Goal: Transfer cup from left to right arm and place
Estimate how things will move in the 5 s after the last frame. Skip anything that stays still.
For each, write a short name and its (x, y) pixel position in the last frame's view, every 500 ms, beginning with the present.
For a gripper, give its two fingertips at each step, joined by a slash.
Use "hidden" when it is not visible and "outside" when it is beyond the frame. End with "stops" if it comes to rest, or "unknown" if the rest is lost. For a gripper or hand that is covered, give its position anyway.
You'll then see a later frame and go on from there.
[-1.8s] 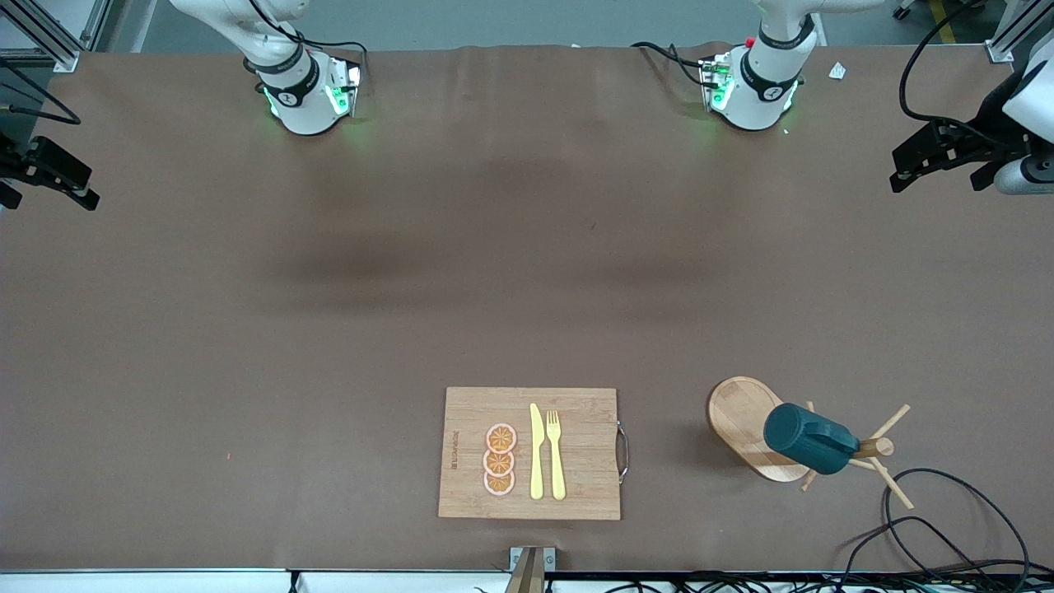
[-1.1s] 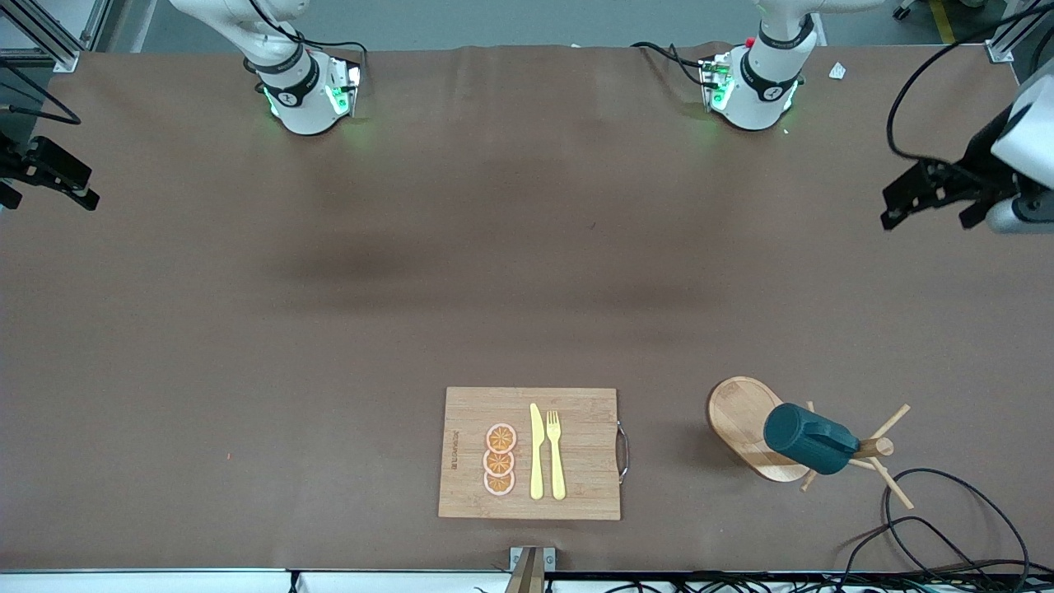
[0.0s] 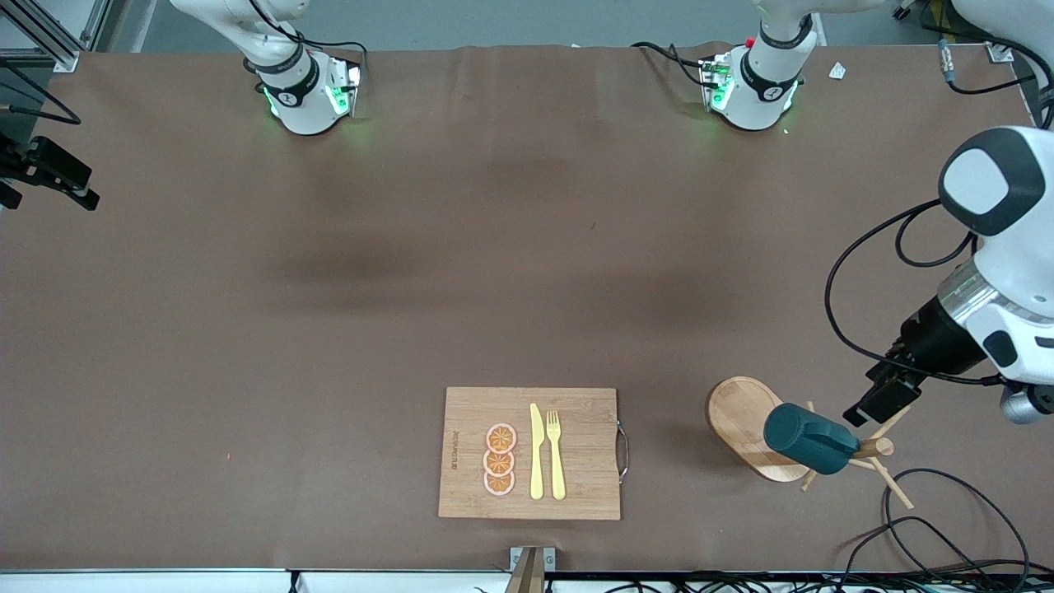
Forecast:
dark teal cup: (810, 438) (810, 438) (810, 438) (810, 438) (809, 440) (807, 443) (805, 445) (804, 439) (771, 422) (693, 388) (610, 353)
robot's left gripper: (850, 422)/(869, 383) (834, 449)/(838, 400) (818, 453)/(822, 406) (806, 458)/(807, 410) (804, 462)/(803, 413) (808, 467)/(803, 417) (805, 465)/(800, 422) (803, 461)/(799, 417) (785, 443)/(786, 400) (676, 406)/(693, 368) (585, 363)/(616, 334)

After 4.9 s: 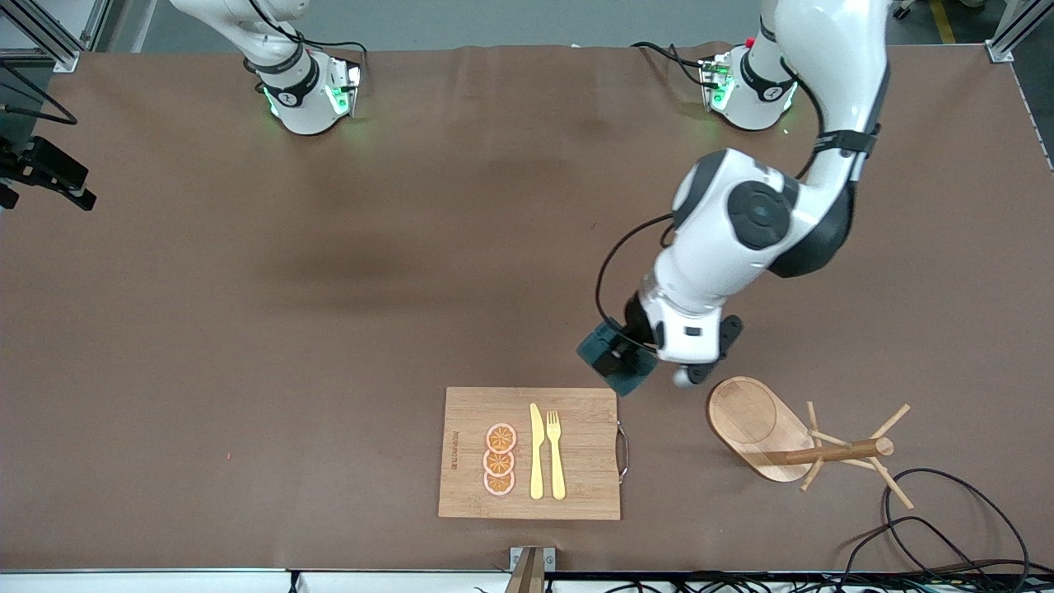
dark teal cup: (618, 356) (578, 340) (538, 325) (499, 310) (485, 302) (471, 294) (463, 290) stops
robot's left gripper: (599, 368)/(627, 338) (543, 342)/(579, 319) (505, 326)/(543, 309) (475, 308)/(513, 296) (460, 301)/(498, 296) (449, 293)/(486, 292) (445, 289)/(481, 291) (443, 286)/(485, 289) (438, 253)/(480, 253) (423, 215)/(466, 208) (461, 234)/(511, 214)
robot's right gripper: (17, 203)/(90, 205) (17, 203)/(90, 204) (17, 203)/(90, 204) (18, 203)/(91, 205) (19, 204)/(92, 206) (19, 204)/(92, 206) (19, 205)/(92, 206) (21, 205)/(92, 207) (22, 206)/(93, 208) (44, 217)/(112, 218) (125, 248)/(186, 244)

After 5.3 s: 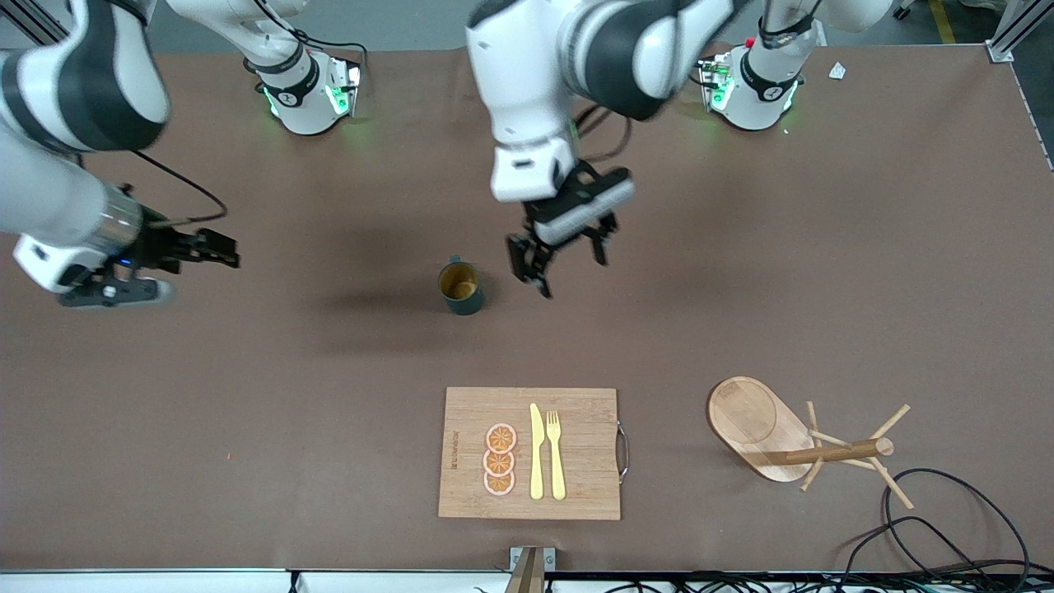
dark teal cup: (463, 288) (463, 288) (463, 288) (463, 289) (459, 295) (401, 332) (277, 361) (257, 356) stops
robot's left gripper: (545, 292)/(596, 263) (675, 354)/(725, 319) (783, 369)/(842, 344) (842, 354)/(909, 340) (851, 310)/(920, 297) (884, 257)/(964, 253) (905, 200)/(984, 198) (908, 186)/(984, 185) (901, 187)/(976, 187) (895, 199)/(968, 199) (890, 198)/(962, 198)
robot's right gripper: (177, 266)/(233, 261) (320, 286)/(368, 281) (402, 277)/(447, 273) (423, 290)/(455, 286) (438, 295)/(440, 295) (370, 341)/(372, 340) (247, 375)/(249, 373) (232, 372)/(233, 370) (231, 372)/(234, 368) (215, 388)/(240, 360) (152, 377)/(200, 342)

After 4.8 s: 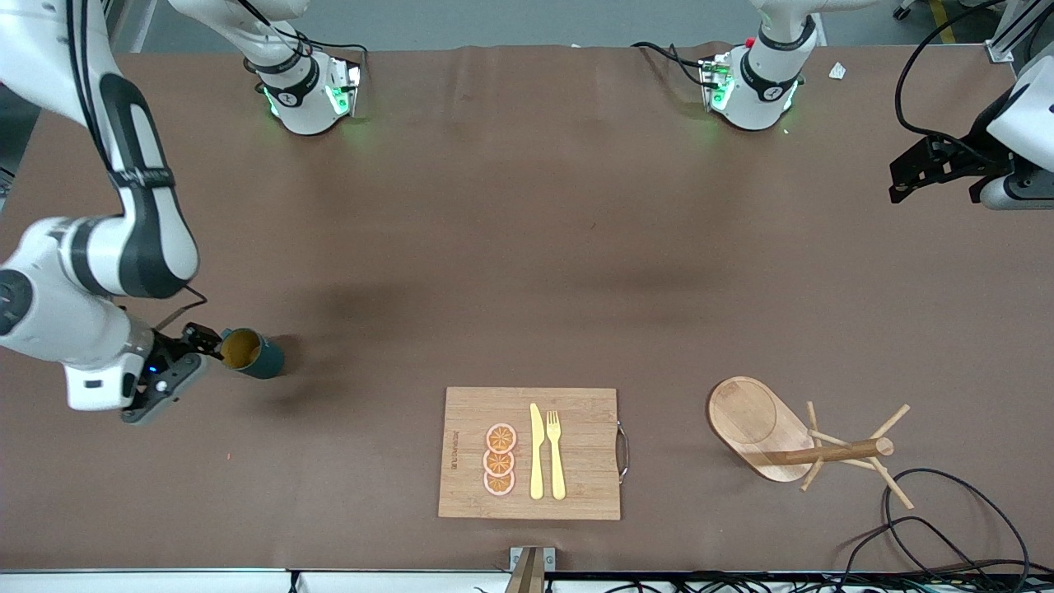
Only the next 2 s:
robot's right gripper: (175, 395)/(217, 358) (96, 312)/(157, 286) (48, 222)/(117, 215) (19, 193)/(93, 191) (12, 188)/(84, 187)

